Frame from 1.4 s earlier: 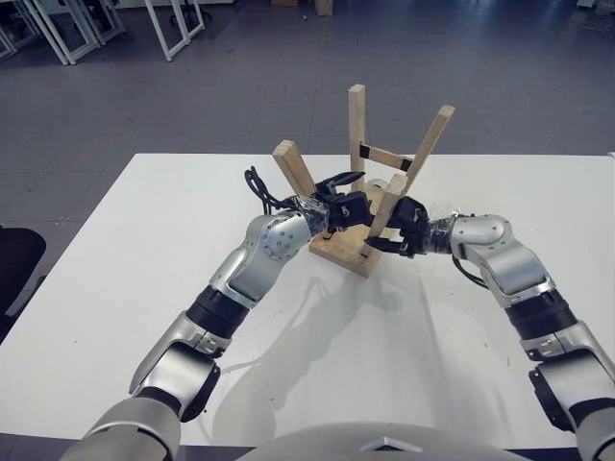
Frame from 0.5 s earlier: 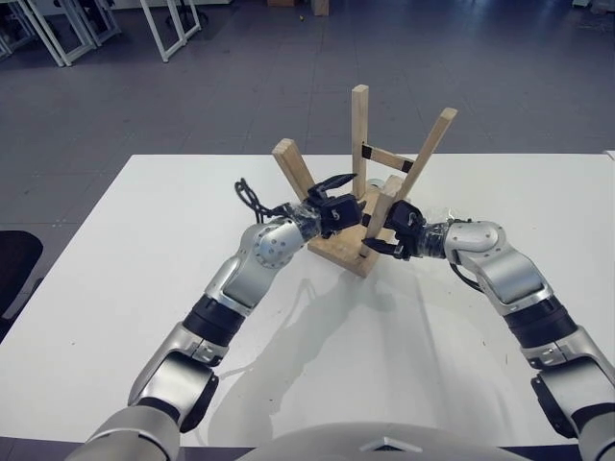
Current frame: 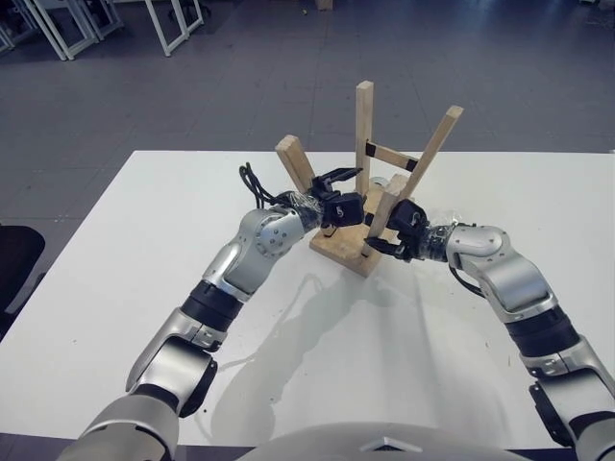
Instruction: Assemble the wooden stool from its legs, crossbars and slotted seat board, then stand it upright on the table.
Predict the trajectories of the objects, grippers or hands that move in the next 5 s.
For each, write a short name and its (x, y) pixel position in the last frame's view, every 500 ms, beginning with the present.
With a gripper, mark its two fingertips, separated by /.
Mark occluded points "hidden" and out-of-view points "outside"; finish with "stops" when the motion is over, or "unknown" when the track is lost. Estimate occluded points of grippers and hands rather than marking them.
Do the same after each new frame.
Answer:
wooden stool: (368, 189) (379, 186) (389, 182) (394, 180) (389, 180) (389, 181) (390, 179) (390, 179) (388, 190) (378, 244) (363, 251)
left gripper: (363, 169)/(366, 199) (323, 108)/(341, 142) (283, 47)/(315, 85) (259, 11)/(300, 51) outside (335, 104)/(358, 119) (287, 84)/(302, 107) (314, 155)/(321, 179) (321, 169)/(330, 189) (287, 185)/(294, 194) (288, 183)/(289, 176)
right gripper: (374, 216)/(364, 240) (397, 201)/(383, 225) (420, 187)/(403, 210) (442, 130)/(416, 153) (459, 12)/(419, 33) (523, 18)/(482, 31) (523, 78)/(499, 91) (471, 162)/(459, 185) (453, 182)/(440, 202) (451, 187)/(443, 197) (425, 195)/(421, 193)

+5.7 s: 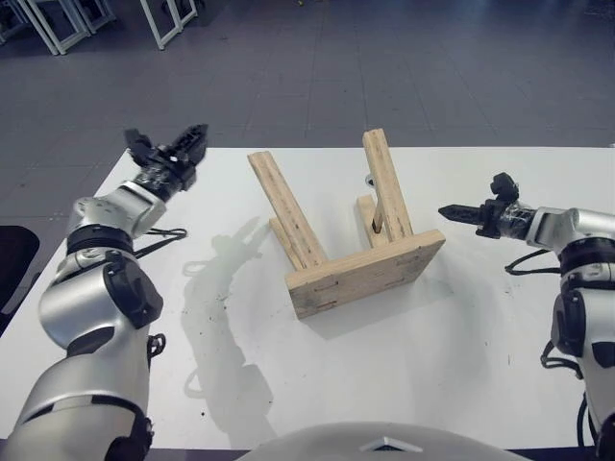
wooden stool: (349, 236) (349, 237) (348, 237) (341, 237) (332, 234) (332, 233) (332, 232) (332, 234) (332, 236) (342, 245) (350, 152)
left gripper: (205, 139)/(208, 125) (252, 219)/(259, 228) (289, 278)/(300, 305) (288, 262)/(299, 284) (281, 264)/(288, 287) (283, 264)/(290, 283) (283, 266)/(289, 282) (284, 269)/(290, 286) (284, 275)/(290, 292) (275, 270)/(280, 276) (284, 125)/(288, 105)
right gripper: (442, 213)/(438, 209) (435, 230)/(430, 240) (425, 248)/(419, 270) (403, 265)/(398, 292) (395, 260)/(390, 285) (392, 262)/(386, 283) (389, 262)/(383, 280) (388, 263)/(382, 281) (387, 265)/(381, 283) (411, 264)/(406, 271) (416, 131)/(414, 109)

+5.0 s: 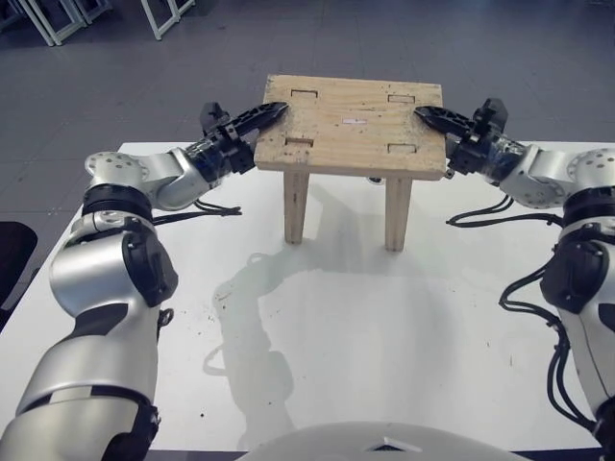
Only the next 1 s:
wooden stool: (350, 152) (357, 166) (346, 158)
left gripper: (284, 125)/(288, 105) (298, 156)/(297, 108) (248, 146)/(234, 115)
right gripper: (416, 131)/(414, 109) (412, 160)/(413, 114) (456, 156)/(468, 126)

